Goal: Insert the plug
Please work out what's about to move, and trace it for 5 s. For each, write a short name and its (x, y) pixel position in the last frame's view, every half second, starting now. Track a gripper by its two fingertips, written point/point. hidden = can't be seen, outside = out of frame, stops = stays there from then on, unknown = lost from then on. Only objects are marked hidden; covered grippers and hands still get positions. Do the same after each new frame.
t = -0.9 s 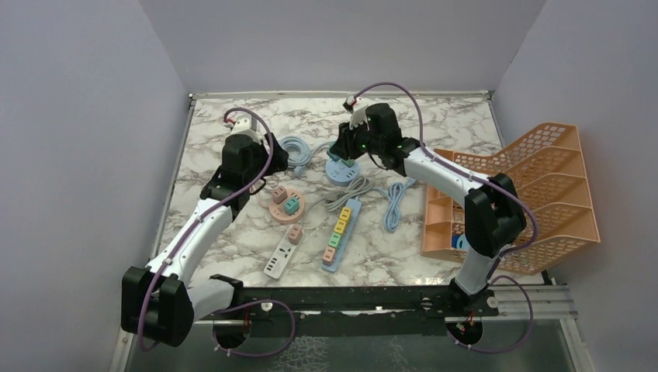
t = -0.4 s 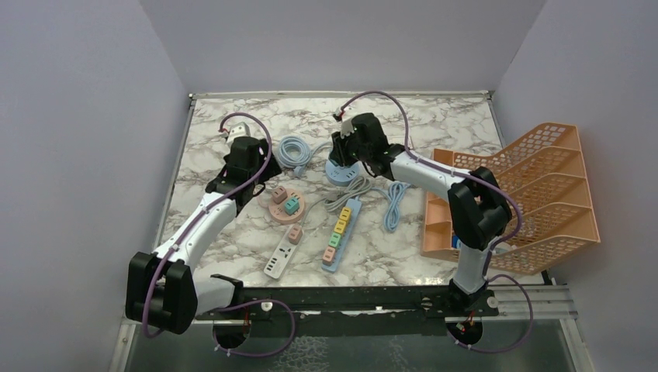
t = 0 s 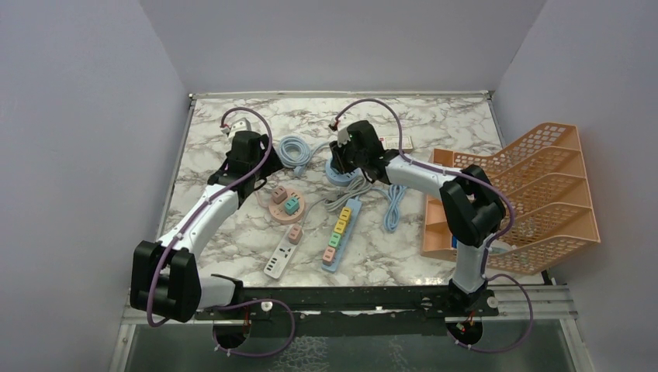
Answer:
robot's left gripper: (259, 167)/(278, 158) (259, 167)/(278, 158) (257, 167)/(277, 158) (255, 167)/(275, 158) (255, 166)/(274, 158) (255, 166)/(274, 158) (255, 166)/(274, 158) (255, 166)/(278, 156) (248, 159)/(276, 149) (236, 158)/(267, 151) (221, 163)/(255, 160)
robot's right gripper: (333, 164)/(338, 160) (334, 167)/(339, 163) (334, 167)/(339, 163) (329, 156)/(341, 149) (333, 169)/(344, 162) (336, 171)/(341, 166) (332, 174)/(338, 170) (329, 169)/(335, 165) (327, 167)/(343, 159) (366, 164)/(391, 160) (427, 174)/(457, 176)

